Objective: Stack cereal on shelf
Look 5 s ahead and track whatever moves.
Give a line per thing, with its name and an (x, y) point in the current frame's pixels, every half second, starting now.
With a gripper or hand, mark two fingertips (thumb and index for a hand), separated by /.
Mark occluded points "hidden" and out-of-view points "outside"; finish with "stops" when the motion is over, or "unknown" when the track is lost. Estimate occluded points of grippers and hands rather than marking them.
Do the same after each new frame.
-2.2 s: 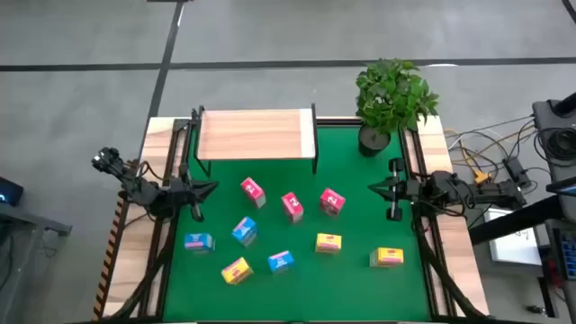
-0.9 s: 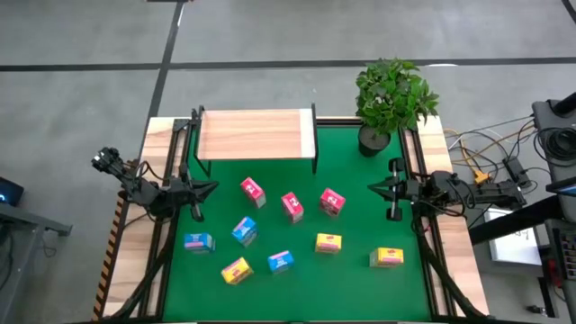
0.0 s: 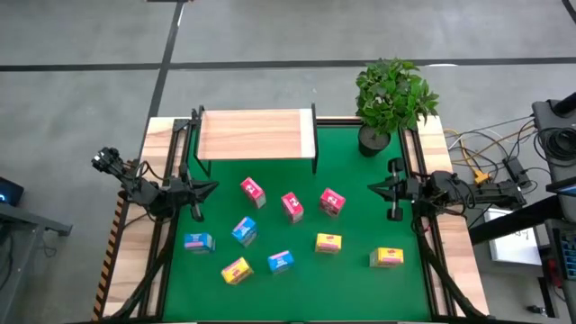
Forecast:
robot's left gripper: (218, 183)/(218, 183) (211, 175)/(211, 175) (201, 165)/(201, 165) (189, 178)/(189, 178) (188, 175)/(188, 175) (194, 178)/(194, 178) (198, 174)/(198, 174) stops
robot's right gripper: (363, 190)/(363, 190) (364, 179)/(364, 179) (347, 174)/(347, 174) (311, 167)/(311, 167) (285, 168)/(285, 168) (279, 171)/(279, 171) (296, 185)/(296, 185) (293, 198)/(295, 195) (284, 206)/(293, 194) (289, 209)/(299, 196) (288, 212)/(298, 200)

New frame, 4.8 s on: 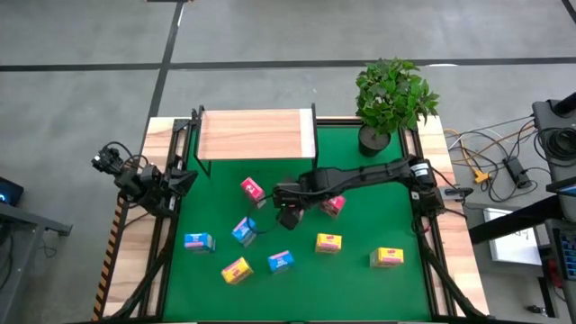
pink cereal box: (292, 207) (292, 207) (292, 207) (287, 201) (272, 185) (263, 170) (258, 154) (253, 138) (252, 134) stops
robot's right gripper: (289, 210)/(299, 198) (287, 214)/(297, 202) (288, 212)/(295, 203) (285, 210)/(291, 202) (274, 196)/(279, 187) (262, 147)/(266, 138) (256, 132)/(260, 123) (255, 136)/(260, 125) (257, 130)/(264, 117) (261, 144)/(262, 143) (260, 142)/(260, 142)

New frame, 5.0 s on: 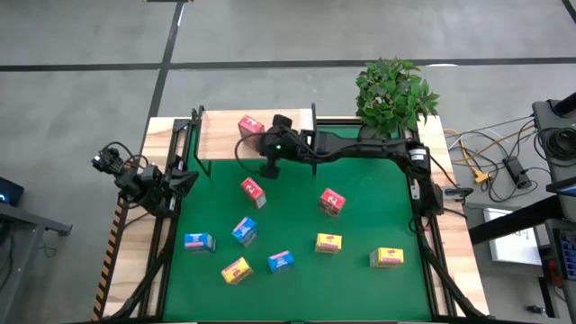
robot's left gripper: (198, 174)/(198, 174) (199, 174)/(199, 174) (185, 167)/(185, 167) (168, 161)/(168, 161) (180, 163)/(180, 163) (220, 161)/(220, 161) (248, 151)/(248, 151) (246, 137)/(246, 137) (247, 114)/(247, 122) (250, 107)/(249, 126) (249, 107)/(249, 124)
robot's right gripper: (260, 142)/(260, 142) (259, 136)/(259, 136) (272, 162)/(272, 162) (299, 171)/(299, 171) (326, 171)/(326, 171) (336, 170)/(336, 170) (342, 173)/(342, 173) (343, 174)/(343, 174) (343, 174)/(343, 174) (342, 178)/(342, 178) (342, 180)/(342, 180)

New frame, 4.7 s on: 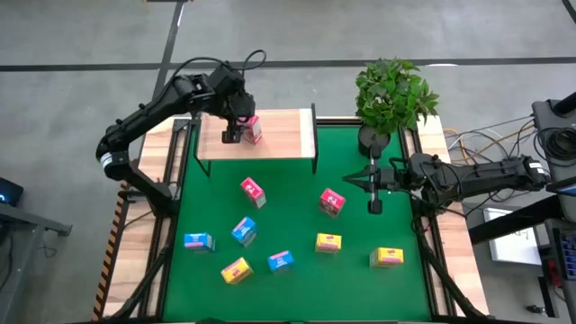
pink cereal box: (248, 126) (249, 126) (250, 125) (244, 119) (233, 108) (228, 107) stops
human hand: outside outside outside outside (168, 322)/(171, 312) (159, 322)/(161, 313) (155, 321)/(158, 310) (154, 320)/(158, 308) (150, 320)/(155, 308) outside outside
robot's left gripper: (250, 108)/(250, 126) (251, 109)/(250, 125) (250, 112)/(249, 124) (244, 109)/(243, 119) (233, 98)/(233, 108) (220, 99)/(222, 108) (221, 97)/(223, 107) (221, 95)/(223, 108) (218, 89)/(221, 102) (228, 97)/(231, 109) (214, 123)/(214, 124)

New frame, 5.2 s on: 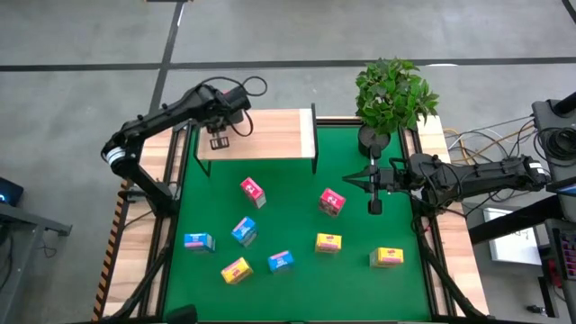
pink cereal box: (225, 107) hidden hidden hidden hidden (246, 125) (247, 129) (249, 137) stops
robot's left gripper: (216, 122)/(216, 123) (214, 115)/(214, 115) (224, 127)/(224, 127) (245, 152)/(245, 152) (251, 142)/(251, 142) (240, 117)/(240, 117) (242, 127)/(242, 127) (250, 144)/(250, 144) (258, 144)/(258, 144) (253, 146)/(254, 155) (252, 143)/(254, 160)

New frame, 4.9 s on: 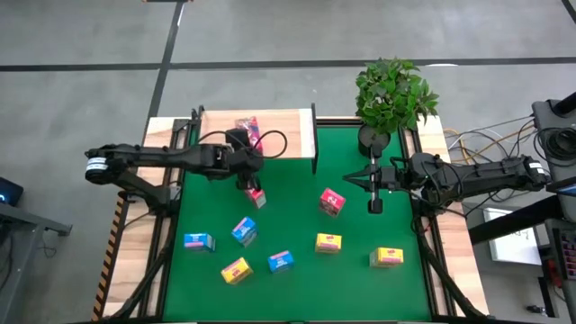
pink cereal box: (249, 136) (251, 140) (252, 143) (251, 143) (249, 143) (249, 143) (253, 146) (256, 148) stops
robot's left gripper: (252, 145)/(255, 162) (259, 150)/(260, 166) (259, 152)/(261, 169) (254, 150)/(255, 167) (253, 150)/(254, 167) (255, 153)/(256, 164) (262, 152)/(263, 167) stops

